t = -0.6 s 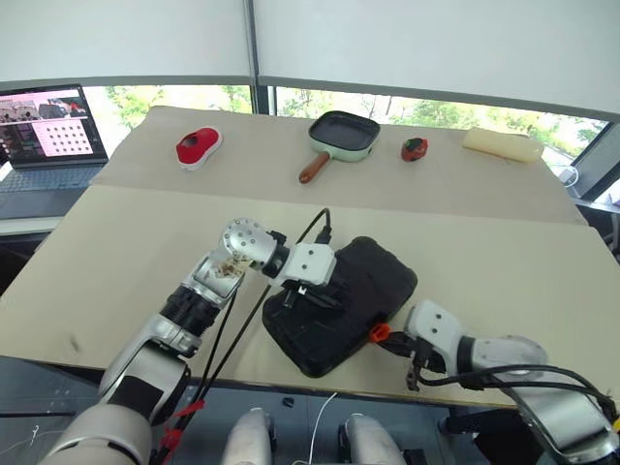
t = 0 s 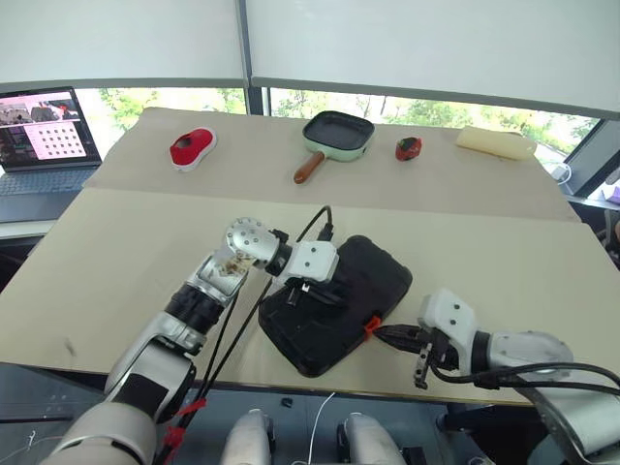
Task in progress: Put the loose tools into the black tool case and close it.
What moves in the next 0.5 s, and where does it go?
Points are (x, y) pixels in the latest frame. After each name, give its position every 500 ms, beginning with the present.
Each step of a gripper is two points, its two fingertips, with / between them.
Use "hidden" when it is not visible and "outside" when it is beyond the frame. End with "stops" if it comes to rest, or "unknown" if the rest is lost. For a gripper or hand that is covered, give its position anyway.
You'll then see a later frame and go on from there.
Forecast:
left gripper: (342, 304)/(348, 289) (325, 298)/(331, 268)
right gripper: (373, 332)/(375, 328) (390, 333)/(395, 325)

